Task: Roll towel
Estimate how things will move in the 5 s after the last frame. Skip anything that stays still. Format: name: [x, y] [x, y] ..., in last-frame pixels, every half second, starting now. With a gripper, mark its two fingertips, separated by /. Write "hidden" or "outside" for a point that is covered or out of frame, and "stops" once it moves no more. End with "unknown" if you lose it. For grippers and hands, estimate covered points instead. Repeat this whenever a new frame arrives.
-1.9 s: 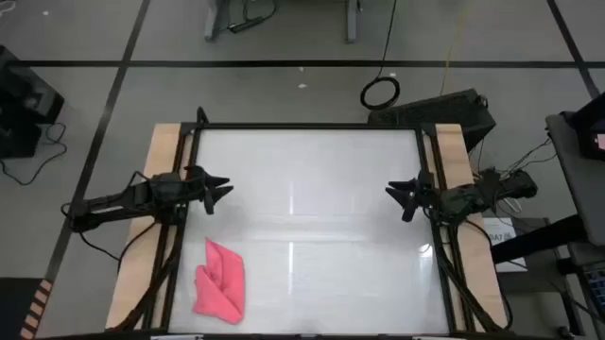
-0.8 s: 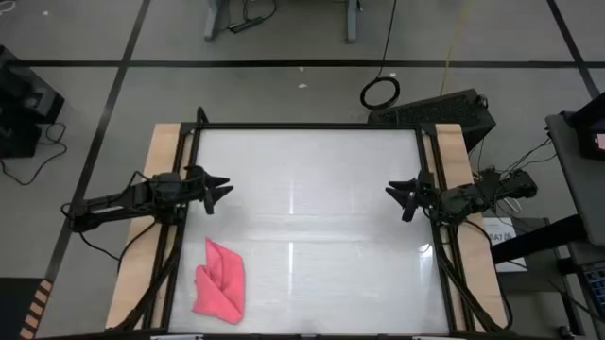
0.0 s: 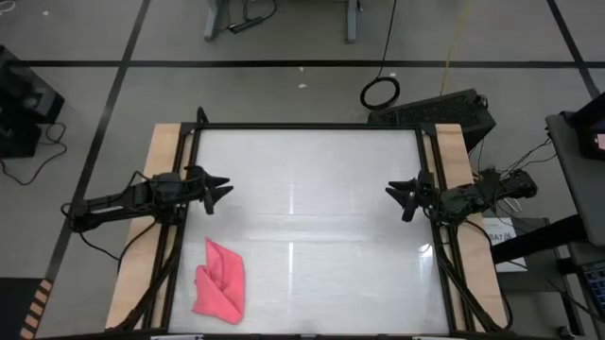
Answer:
robot's left gripper: [230, 181]/[234, 188] [230, 181]/[234, 188] [230, 181]/[234, 188] [230, 180]/[233, 188] [231, 177]/[234, 184] [234, 182]/[234, 190] [235, 191]/[236, 201] [233, 231]/[233, 240] [218, 261]/[218, 270] [218, 267]/[220, 277] [228, 269]/[228, 269]

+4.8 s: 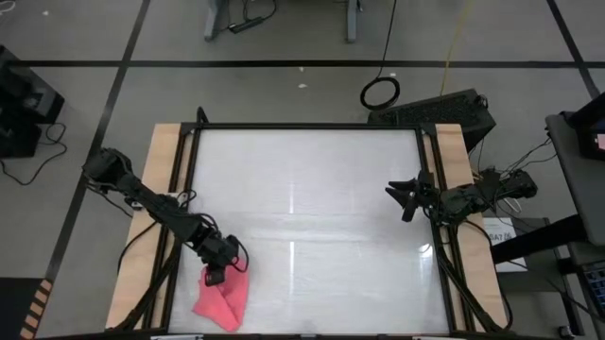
pink towel: [222, 291] [225, 284] [235, 269] [250, 257] [272, 249] [294, 242] [312, 234] [318, 228] [318, 228] [320, 229] [323, 234]
robot's left gripper: [223, 269]/[223, 272] [227, 262]/[227, 262] [236, 248]/[236, 249] [255, 240]/[255, 240] [277, 230]/[277, 230] [292, 219]/[291, 219] [311, 221]/[311, 221] [315, 211]/[314, 211] [316, 212]/[316, 212] [312, 212]/[310, 215] [307, 213]/[303, 225]
robot's right gripper: [386, 188]/[388, 183] [386, 188]/[388, 183] [386, 188]/[388, 183] [386, 188]/[388, 183] [386, 188]/[387, 181] [377, 189]/[380, 177] [353, 205]/[357, 188] [335, 214]/[337, 200] [335, 207]/[335, 203] [340, 212]/[340, 211] [366, 231]/[366, 231]

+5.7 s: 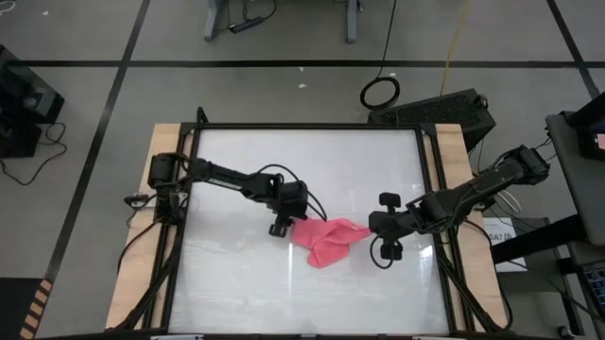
pink towel: [328, 240] [325, 238] [322, 237] [329, 243] [344, 255] [358, 267] stops
robot's left gripper: [296, 217]/[293, 225] [293, 229]/[293, 230] [291, 219]/[291, 219] [262, 238]/[262, 238] [262, 228]/[262, 228] [294, 234]/[293, 235] [319, 276]/[315, 283] [331, 272]/[332, 278] [334, 279]/[335, 285] stops
robot's right gripper: [372, 231]/[372, 231] [372, 227]/[372, 227] [367, 227]/[367, 227] [366, 248]/[366, 248] [368, 237]/[368, 237] [361, 223]/[361, 223] stops

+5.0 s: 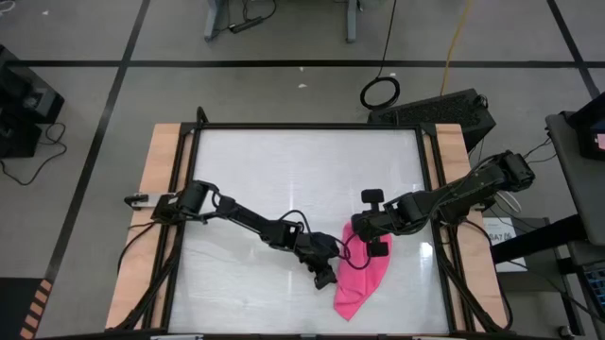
pink towel: [361, 269] [361, 269] [361, 269] [361, 269] [362, 269] [362, 269] [362, 269] [362, 269] [354, 272] [339, 265] [316, 238]
robot's left gripper: [335, 278]/[337, 283] [338, 276]/[339, 281] [333, 274]/[337, 282] [336, 275]/[339, 281] [337, 278]/[340, 285] [340, 279]/[340, 280] [336, 274]/[336, 275] [339, 273]/[343, 283] [343, 278]/[343, 278] [318, 264]/[318, 264] [288, 230]/[288, 230]

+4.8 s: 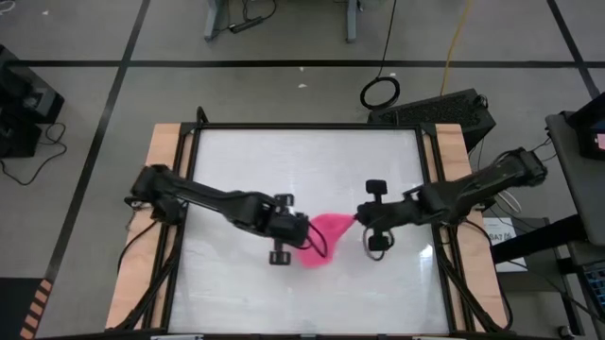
pink towel: [320, 238] [313, 262] [320, 267] [331, 262] [332, 261] [332, 261] [331, 261] [329, 260] [323, 265] [321, 245] [325, 229]
robot's left gripper: [295, 232]/[295, 232] [279, 253]/[279, 253] [285, 240]/[282, 252] [301, 243]/[299, 254] [302, 234]/[301, 244] [302, 240]/[301, 247] [302, 239]/[302, 240] [292, 235]/[292, 235] [275, 238]/[275, 238] [281, 202]/[281, 202] [290, 197]/[290, 197]
robot's right gripper: [354, 217]/[354, 217] [362, 249]/[362, 249] [359, 251]/[359, 251] [361, 249]/[361, 249] [360, 248]/[360, 248] [359, 246]/[359, 246] [359, 246]/[359, 246] [361, 251]/[361, 251] [373, 269]/[373, 269] [365, 213]/[365, 213] [363, 193]/[363, 193]

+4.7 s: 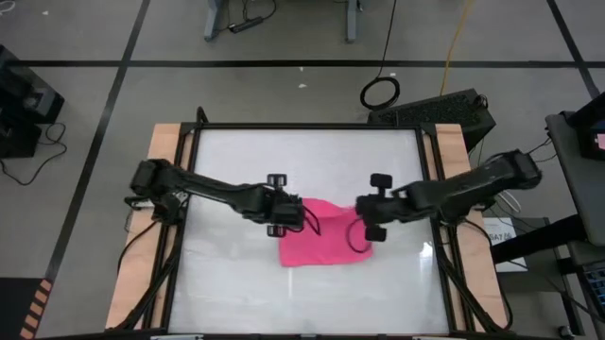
pink towel: [324, 233] [325, 227] [327, 222] [327, 222] [327, 222] [327, 221] [329, 218] [330, 216] [331, 215] [332, 216] [335, 218]
robot's left gripper: [286, 201]/[286, 201] [290, 185]/[290, 187] [291, 191]/[291, 204] [290, 246]/[286, 257] [290, 256]/[285, 266] [292, 254]/[292, 254] [297, 243]/[297, 243] [302, 231]/[302, 231] [303, 234]/[303, 234] [298, 233]/[298, 233] [296, 231]/[296, 231]
robot's right gripper: [361, 206]/[361, 206] [366, 183]/[366, 182] [368, 190]/[374, 177] [362, 230]/[363, 216] [370, 251]/[370, 240] [364, 253]/[365, 243] [358, 262]/[358, 253] [341, 259]/[342, 252] [325, 251]/[328, 243] [329, 248]/[329, 248] [347, 252]/[347, 251]

